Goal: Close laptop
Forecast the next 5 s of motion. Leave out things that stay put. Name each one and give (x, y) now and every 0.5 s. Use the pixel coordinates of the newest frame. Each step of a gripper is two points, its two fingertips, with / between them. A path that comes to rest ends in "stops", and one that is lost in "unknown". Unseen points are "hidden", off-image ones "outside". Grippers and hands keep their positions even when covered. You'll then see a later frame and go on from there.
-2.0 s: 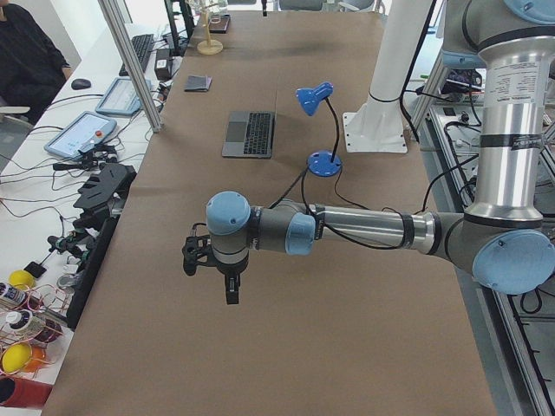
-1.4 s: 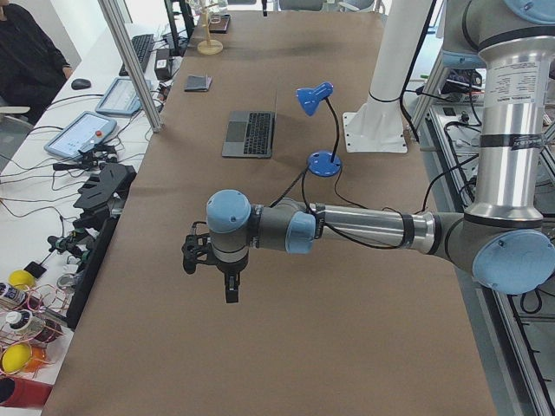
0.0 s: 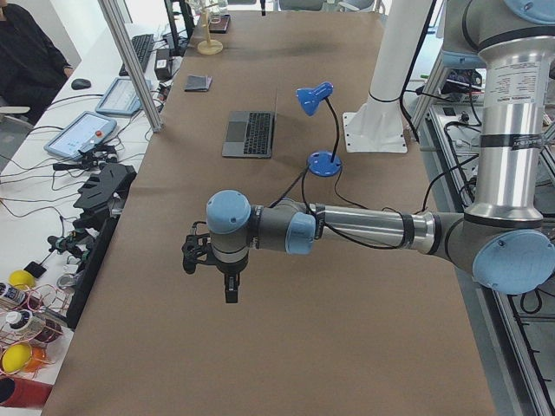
left gripper: (232, 302)/(232, 300) (231, 274)/(230, 271) (230, 233)/(229, 231) (228, 193)/(227, 192) (240, 166)/(239, 165) (259, 151)/(257, 150) (271, 145)/(269, 144) (282, 138)/(281, 138) (292, 132)/(291, 131) (285, 126)/(283, 125) (276, 120)/(274, 119)
right gripper: (264, 16)/(264, 15) (259, 22)/(259, 21) (254, 30)/(255, 30) (249, 39)/(250, 38) (254, 50)/(255, 49) (266, 62)/(268, 61) (278, 67)/(279, 66) (289, 72)/(291, 71) (299, 76)/(301, 76) (291, 79)/(292, 78) (281, 82)/(283, 81)

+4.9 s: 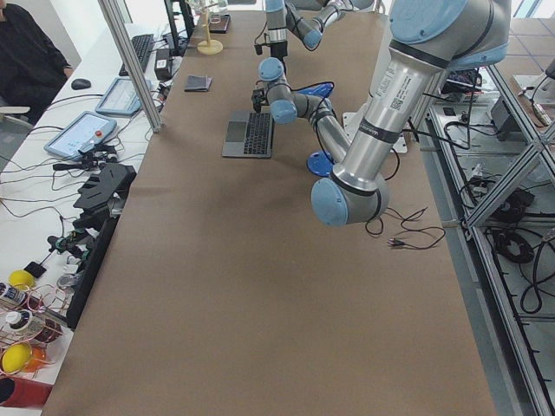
left gripper: (277, 120)/(276, 120) (261, 119)/(260, 118) (248, 127)/(247, 127) (236, 138)/(234, 137) (235, 141)/(234, 140) (237, 144)/(235, 143) (238, 147)/(236, 146) (233, 154)/(232, 153) (227, 163)/(225, 162) (221, 172)/(219, 171) (224, 214)/(223, 213)
right gripper: (283, 81)/(284, 81) (266, 83)/(268, 82) (251, 92)/(253, 91) (237, 103)/(238, 102) (235, 105)/(237, 105) (236, 107)/(237, 106) (236, 109)/(238, 108) (234, 93)/(236, 92) (233, 71)/(234, 71) (231, 50)/(233, 49) (239, 37)/(241, 36)

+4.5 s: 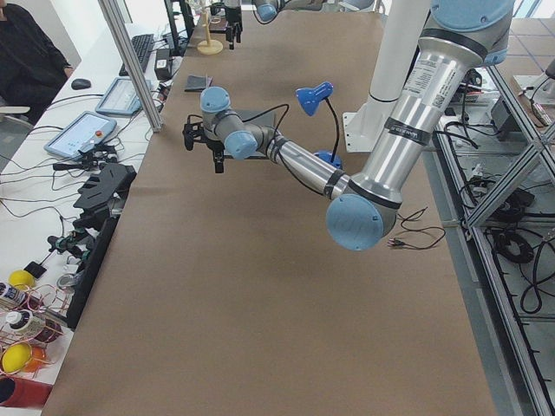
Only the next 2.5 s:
left gripper: (220, 172)/(219, 172) (224, 216)/(223, 215) (228, 260)/(227, 258) (233, 287)/(232, 284) (237, 295)/(237, 292) (240, 301)/(240, 298)
right gripper: (231, 49)/(232, 49) (240, 36)/(241, 35) (249, 23)/(250, 22) (255, 15)/(256, 14) (259, 12)/(259, 11) (261, 10)/(261, 10)

